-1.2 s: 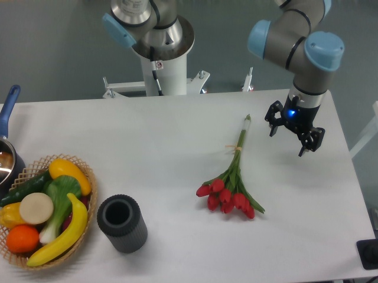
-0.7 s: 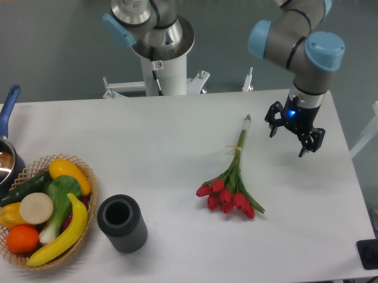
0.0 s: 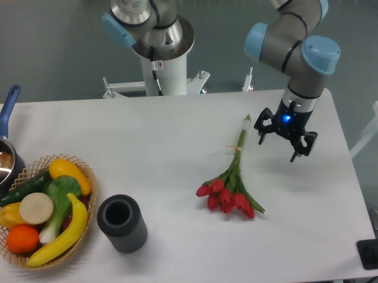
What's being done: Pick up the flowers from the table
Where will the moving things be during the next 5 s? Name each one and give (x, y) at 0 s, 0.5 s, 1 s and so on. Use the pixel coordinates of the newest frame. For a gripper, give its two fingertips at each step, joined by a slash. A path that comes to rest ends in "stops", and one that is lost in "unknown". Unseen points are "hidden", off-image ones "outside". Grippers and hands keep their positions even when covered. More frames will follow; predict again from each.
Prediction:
bouquet of red tulips: (232, 180) (232, 180) (232, 180) (232, 180) (232, 180) (232, 180) (230, 180) (230, 179) (233, 175) (233, 167) (225, 153)
gripper: (290, 159)/(261, 144) (274, 167)/(245, 153) (256, 171)/(228, 156) (247, 173)/(221, 159) (246, 175)/(220, 161) (242, 175)/(221, 164) (237, 173)/(225, 166) (235, 172)/(226, 167) (237, 167)/(227, 162) (243, 157)/(231, 153) (225, 150)/(210, 144)

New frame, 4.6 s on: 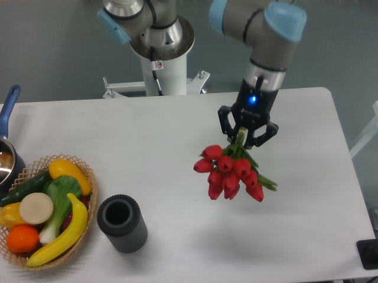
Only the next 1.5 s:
bouquet of red tulips: (233, 165) (223, 150) (212, 136) (204, 125)
gripper: (241, 153)/(229, 148) (222, 149)/(207, 142) (209, 142)/(194, 133) (207, 142)/(192, 133)

